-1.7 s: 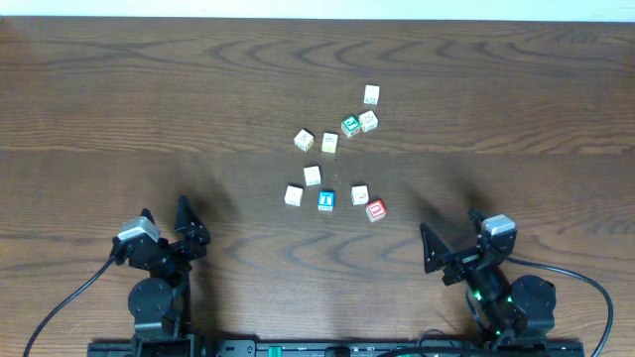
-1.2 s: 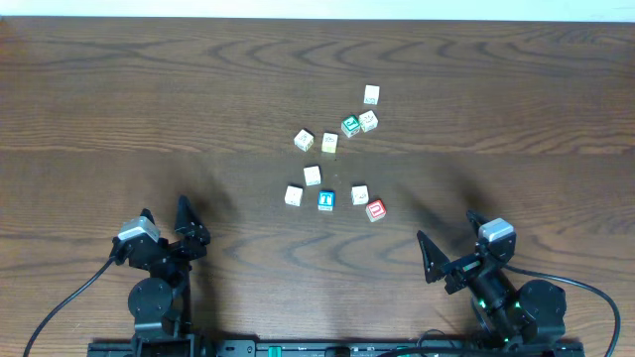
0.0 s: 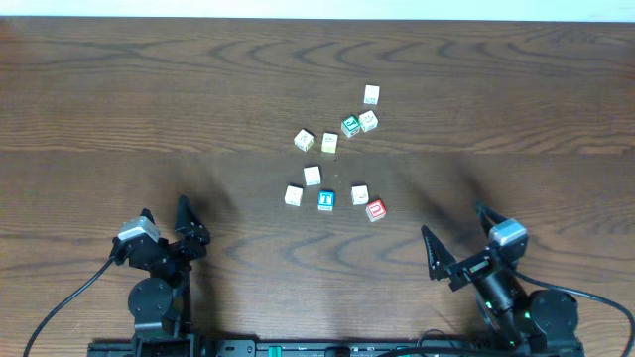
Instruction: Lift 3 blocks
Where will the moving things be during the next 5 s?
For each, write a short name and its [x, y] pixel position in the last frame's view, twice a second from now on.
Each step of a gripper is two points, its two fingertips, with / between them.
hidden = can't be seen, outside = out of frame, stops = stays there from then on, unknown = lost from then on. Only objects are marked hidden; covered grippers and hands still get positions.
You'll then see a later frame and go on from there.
red letter block: [376, 210] [376, 210] [376, 210] hidden hidden hidden hidden [378, 225] [364, 235] [362, 237] [360, 231]
robot's right gripper: [424, 227]/[472, 204] [419, 197]/[464, 182] [377, 199]/[419, 188] [364, 226]/[393, 216] [370, 217]/[390, 208] [380, 210]/[386, 208] [393, 220]/[401, 219] [372, 232]/[380, 231] [351, 242]/[373, 241] [353, 235]/[368, 233] [355, 229]/[364, 228]

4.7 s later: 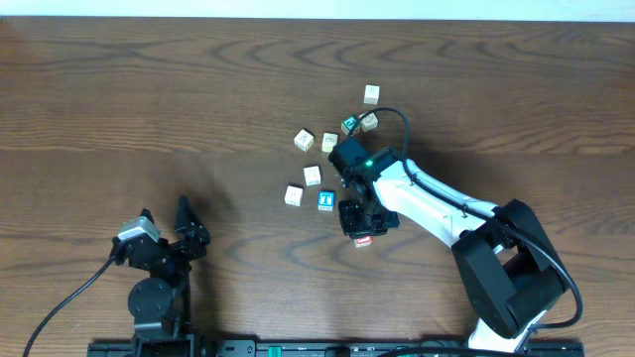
red letter block: [362, 237] [358, 228] stops
white letter block: hidden hidden hidden hidden hidden [387, 208] [383, 222] [381, 225] [382, 226] [390, 222] hidden
robot's right gripper: [357, 234]/[364, 233] [352, 224]/[362, 222] [344, 223]/[372, 218] [342, 201]/[371, 197] [354, 198]/[363, 196] [386, 205]/[395, 205] [377, 222]/[386, 221] [368, 225]/[385, 223] [368, 226]/[386, 224] [371, 223]/[397, 220] [373, 228]/[398, 224]

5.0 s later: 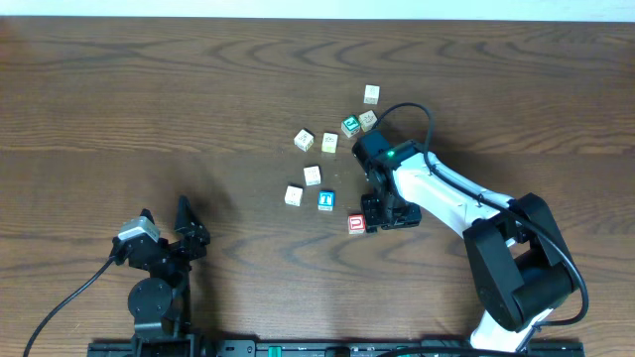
blue letter block: [326, 200] [326, 200] [326, 200] [326, 200] [326, 200] [327, 203] [333, 215] [339, 222] stops
robot's left gripper: [149, 211]/[183, 198] [149, 211]/[183, 198] [149, 211]/[183, 198] [149, 211]/[183, 198] [149, 211]/[183, 198] [149, 211]/[183, 198] [168, 207]/[201, 200] [195, 215]/[224, 208] [215, 223]/[242, 218] [270, 209]/[300, 217] [283, 215]/[313, 223]
robot's right gripper: [373, 228]/[398, 224] [369, 212]/[397, 209] [341, 195]/[370, 192] [306, 199]/[336, 195] [306, 186]/[334, 184] [314, 195]/[328, 194] [328, 209]/[337, 208] [325, 214]/[348, 212] [309, 193]/[339, 187] [388, 149]/[408, 148] [447, 163]/[467, 166]

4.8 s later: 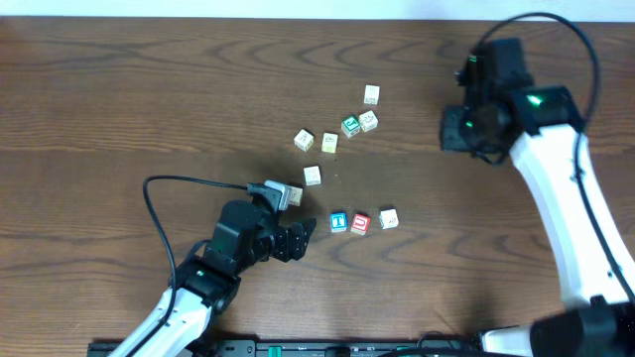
white letter block: [389, 219] [389, 219] [389, 219] [389, 219] [385, 219] [378, 219] [378, 219] [378, 220] stops
robot's left gripper: [283, 210]/[314, 221] [296, 224]/[298, 224] [305, 233]/[306, 234] [309, 225]/[310, 225] [314, 224]/[316, 224] [318, 220]/[320, 221] [321, 215]/[322, 215] [326, 217]/[327, 218] [335, 226]/[337, 226] stops
robot's right gripper: [443, 136]/[466, 137] [434, 205]/[439, 206] [415, 210]/[415, 210] [402, 219]/[402, 219] [395, 226]/[395, 226] [384, 231]/[384, 231] [405, 231]/[405, 231] [389, 215]/[389, 215] [386, 226]/[386, 226] stops

